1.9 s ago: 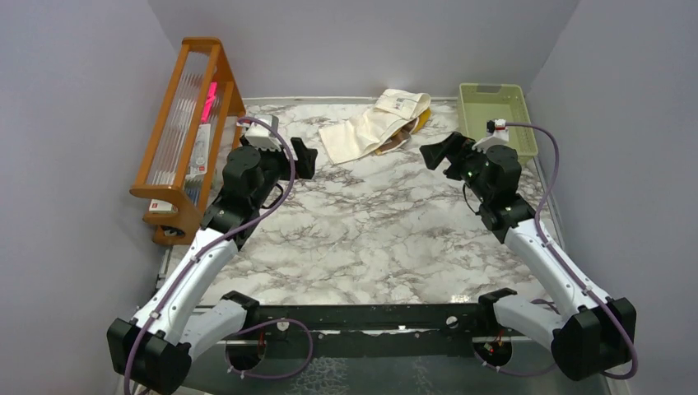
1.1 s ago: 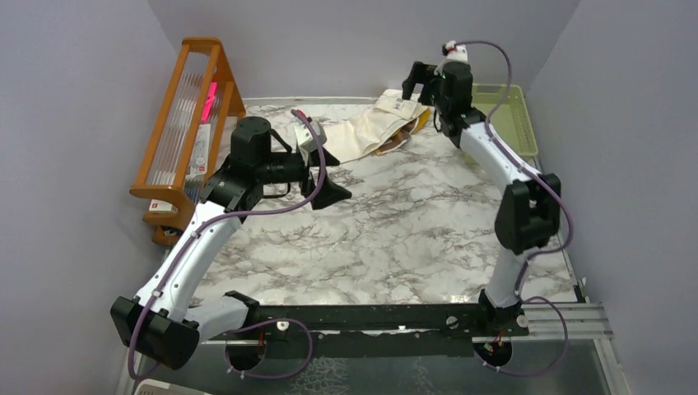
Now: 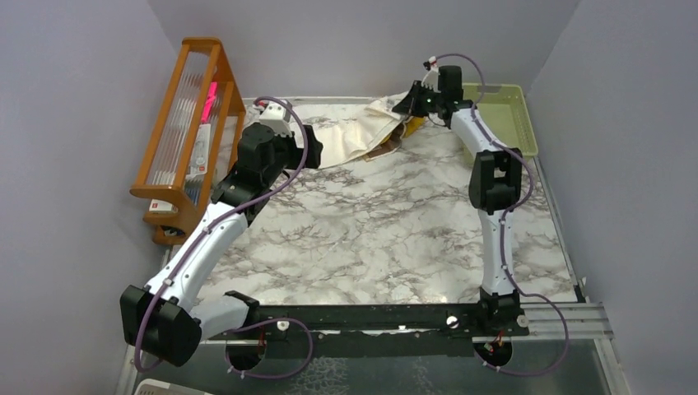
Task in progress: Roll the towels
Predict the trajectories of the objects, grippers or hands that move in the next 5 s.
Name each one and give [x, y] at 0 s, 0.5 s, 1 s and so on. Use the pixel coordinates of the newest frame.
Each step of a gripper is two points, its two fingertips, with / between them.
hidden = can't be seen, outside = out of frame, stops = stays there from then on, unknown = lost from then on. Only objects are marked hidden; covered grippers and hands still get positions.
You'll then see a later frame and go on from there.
cream white towel: [361, 133] [384, 177] [397, 201] [397, 201] [394, 200] [387, 198] [389, 196] [398, 193] [393, 199] stops
yellow bear towel: [396, 134] [398, 168] [399, 187] [399, 187] [393, 184] [380, 179] [353, 167] [324, 152] [317, 152] stops
robot's left gripper: [288, 141]/[321, 143] [271, 138]/[306, 137] [289, 155]/[319, 156] [338, 150]/[363, 153] [349, 144]/[371, 151] [347, 147]/[347, 147] [243, 114]/[243, 114] [247, 86]/[247, 86] [244, 128]/[275, 126] [235, 200]/[265, 195] [245, 189]/[275, 187]
robot's right gripper: [392, 109]/[393, 110] [417, 99]/[418, 98] [407, 171]/[429, 172] [389, 200]/[417, 194] [382, 189]/[410, 183] [387, 182]/[395, 180] [428, 169]/[429, 169] [474, 169]/[476, 170] [439, 172]/[468, 176] [422, 183]/[449, 183] [419, 189]/[447, 192]

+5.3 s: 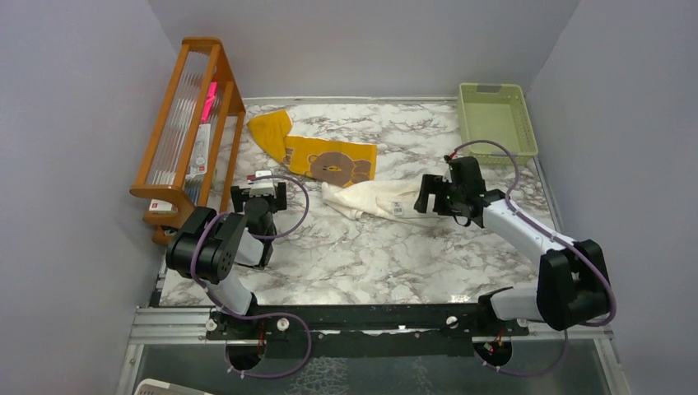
cream white towel: [390, 202] [375, 197] [381, 178] [385, 168] [391, 173] [398, 177] [396, 175] [399, 170] [400, 170] [399, 170] [393, 163]
yellow bear towel: [313, 152] [313, 152] [313, 153] [313, 154] [313, 154] [313, 154] [317, 140] [353, 127] [363, 125] stops
robot's right gripper: [416, 206]/[442, 209] [403, 216]/[405, 216] [416, 81]/[420, 81] [402, 191]/[429, 195] [380, 189]/[404, 184] [332, 181]/[334, 180] [339, 149]/[341, 149] [374, 113]/[391, 112] [389, 171]/[410, 169] [387, 187]/[409, 187] [385, 174]/[386, 174]

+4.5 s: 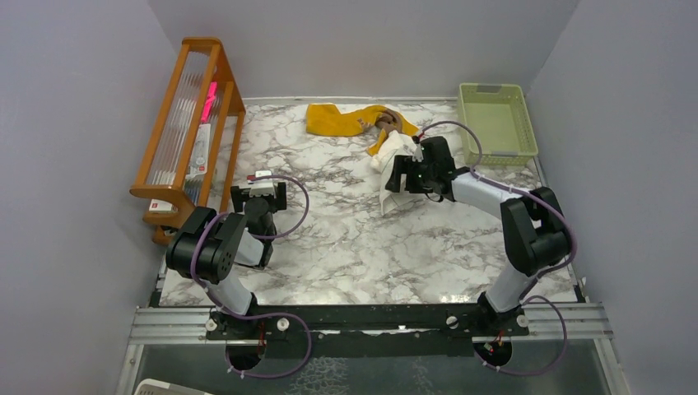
cream white towel: [399, 170] [393, 163] [384, 153] [390, 172] [399, 197] [399, 197] [399, 197] [400, 198] [401, 198] [373, 188] [328, 169]
robot's left gripper: [243, 188]/[274, 186] [245, 185]/[276, 184] [274, 73]/[312, 97] [289, 97]/[314, 129] [308, 198]/[336, 202] [299, 207]/[328, 206] [296, 205]/[325, 205] [294, 205]/[323, 207] [289, 205]/[318, 207] [231, 190]/[260, 179] [228, 187]/[255, 172]
robot's right gripper: [386, 187]/[408, 187] [384, 171]/[385, 171] [351, 119]/[352, 118] [408, 106]/[408, 106] [447, 169]/[463, 180] [400, 203]/[423, 201] [408, 201]/[423, 195] [414, 205]/[424, 202] [419, 204]/[420, 203] [310, 111]/[311, 110] [337, 74]/[339, 73]

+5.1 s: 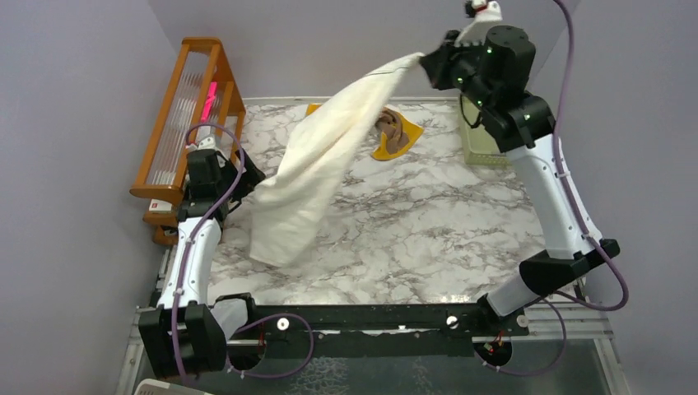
cream white towel: [316, 164] [385, 195] [417, 210] [385, 166] [350, 120] [379, 174] [399, 211] [398, 211] [398, 212] [394, 210] [365, 172]
robot's left gripper: [238, 187]/[264, 174] [291, 208]/[317, 205] [367, 231]/[394, 242] [342, 198]/[342, 198] [222, 119]/[260, 109] [287, 195]/[313, 194] [297, 239]/[322, 239] [294, 236]/[315, 236] [299, 228]/[315, 228] [307, 228]/[309, 228] [258, 146]/[259, 146]
robot's right gripper: [416, 61]/[418, 61] [435, 178]/[436, 178] [433, 167]/[435, 167] [440, 143]/[441, 143] [484, 86]/[486, 86] [446, 146]/[448, 145] [443, 152]/[444, 152] [441, 153]/[443, 153] [439, 157]/[441, 157] [438, 160]/[440, 160] [444, 131]/[446, 131]

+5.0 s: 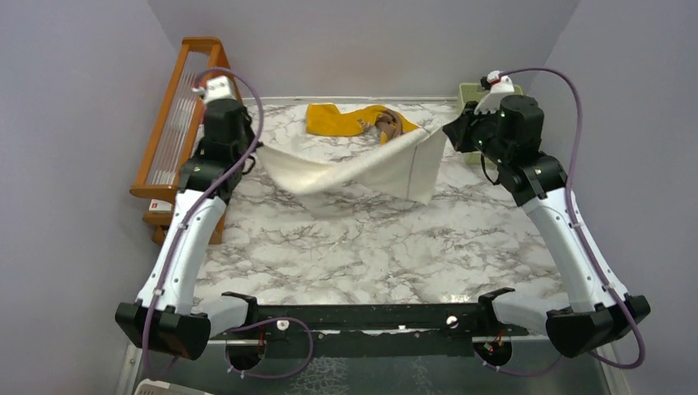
cream white towel: [363, 169] [357, 162] [349, 160] [340, 202] [326, 223] [326, 223] [326, 223] [331, 217] [340, 207] [349, 197] [349, 237]
robot's left gripper: [247, 132]/[247, 132] [185, 109]/[186, 109] [206, 88]/[207, 88] [229, 148]/[230, 148] [239, 161]/[240, 161] [240, 163]/[241, 163] [240, 164]/[241, 164] [239, 163]/[239, 163] [218, 111]/[218, 111] [206, 169]/[206, 169] [230, 185]/[230, 185]
robot's right gripper: [448, 126]/[450, 126] [487, 112]/[489, 112] [457, 88]/[459, 88] [448, 185]/[480, 183] [403, 180]/[426, 178] [362, 170]/[378, 164] [356, 177]/[370, 170] [367, 172]/[369, 172] [412, 114]/[414, 113] [470, 139]/[471, 139] [445, 166]/[447, 165]

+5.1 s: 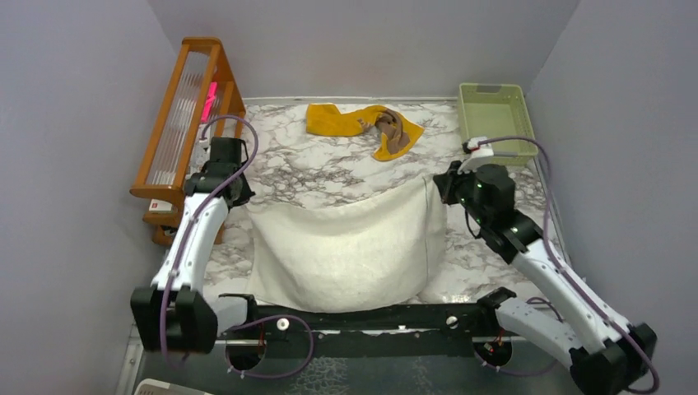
cream white towel: [349, 248] [348, 214] [348, 201] [350, 196] stops
robot's left gripper: [240, 197]/[241, 197] [255, 163]/[255, 163] [253, 133]/[253, 133] [250, 163]/[250, 163] [250, 196]/[250, 196] [234, 192]/[251, 182] [270, 189]/[275, 186] [272, 208]/[273, 208] [251, 176]/[267, 169] [248, 190]/[267, 185] [262, 195]/[269, 193]
robot's right gripper: [437, 175]/[439, 175] [428, 163]/[430, 163] [441, 132]/[442, 132] [443, 156]/[445, 156] [449, 184]/[450, 185] [452, 183]/[475, 190] [417, 190]/[423, 191] [431, 185]/[437, 189] [429, 164]/[440, 170] [432, 153]/[442, 157] [428, 169]/[438, 173]

